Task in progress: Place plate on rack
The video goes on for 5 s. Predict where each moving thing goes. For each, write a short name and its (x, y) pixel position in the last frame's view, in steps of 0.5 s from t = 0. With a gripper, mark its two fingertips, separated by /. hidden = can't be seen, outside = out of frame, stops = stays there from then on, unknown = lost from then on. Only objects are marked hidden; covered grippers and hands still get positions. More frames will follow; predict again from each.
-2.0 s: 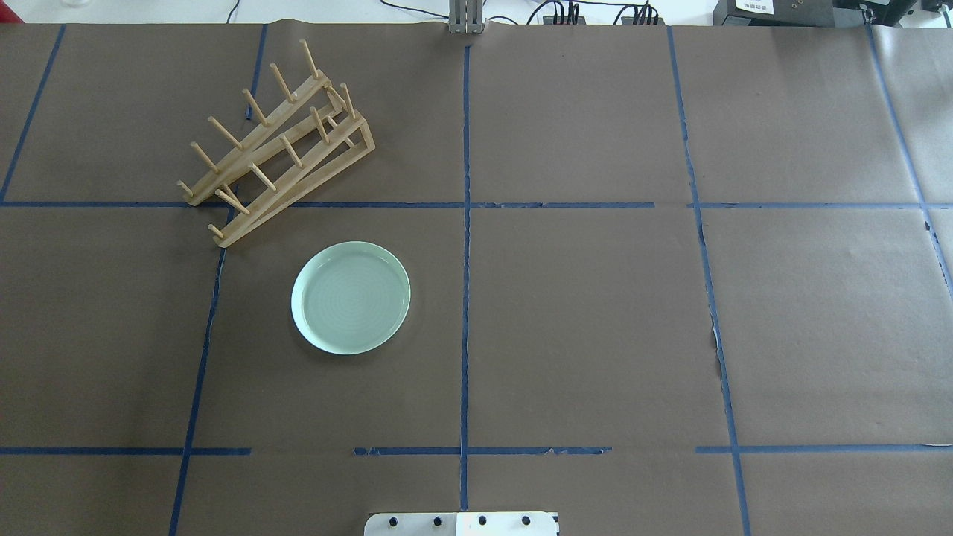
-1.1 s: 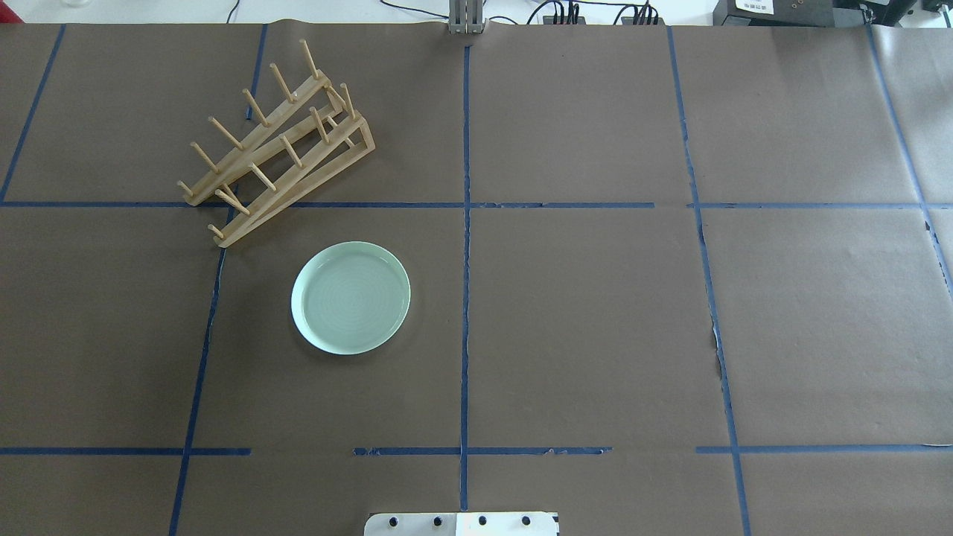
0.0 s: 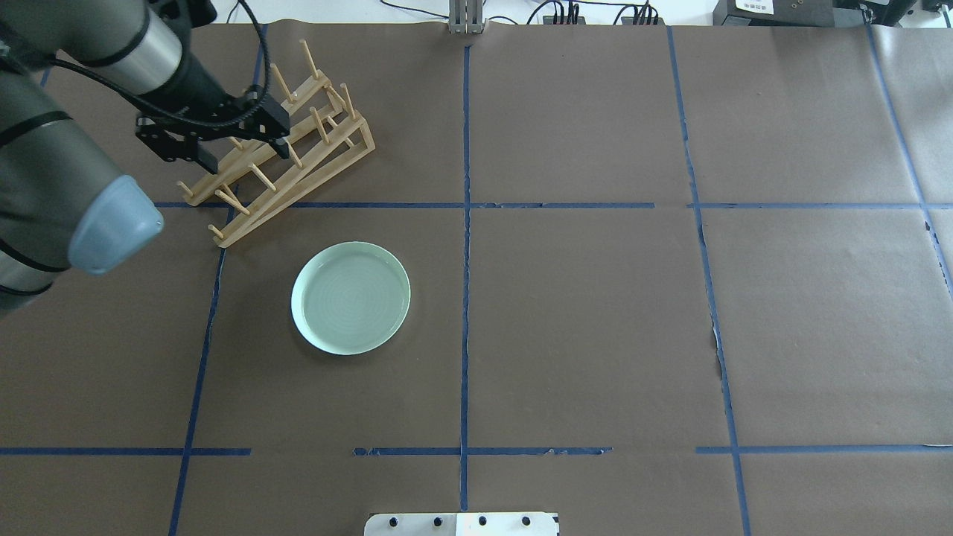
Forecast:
pale green plate: (351, 298) (351, 298) (351, 298) (351, 298) (351, 298) (354, 293) (388, 253) (424, 171) (390, 79) (354, 32) (318, 13)
robot's left gripper: (221, 169)/(286, 156) (339, 230)/(399, 218) (359, 273)/(415, 266) (373, 284)/(413, 279) (385, 283)/(418, 279) (407, 280)/(408, 279) (435, 234)/(436, 233) (474, 109)/(475, 108) outside outside outside

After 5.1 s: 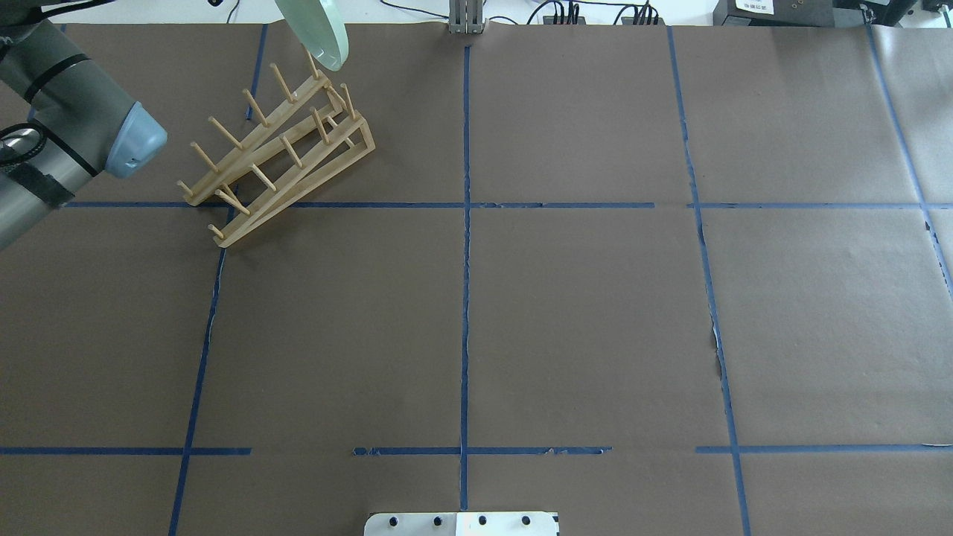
pale green plate: (307, 7) (300, 25) (303, 46) (301, 72) (310, 76) stops
robot's left gripper: outside outside outside (287, 18)/(287, 16) (280, 40)/(285, 4) (263, 84)/(286, 34) (176, 140)/(223, 116) (38, 158)/(96, 164) outside outside outside

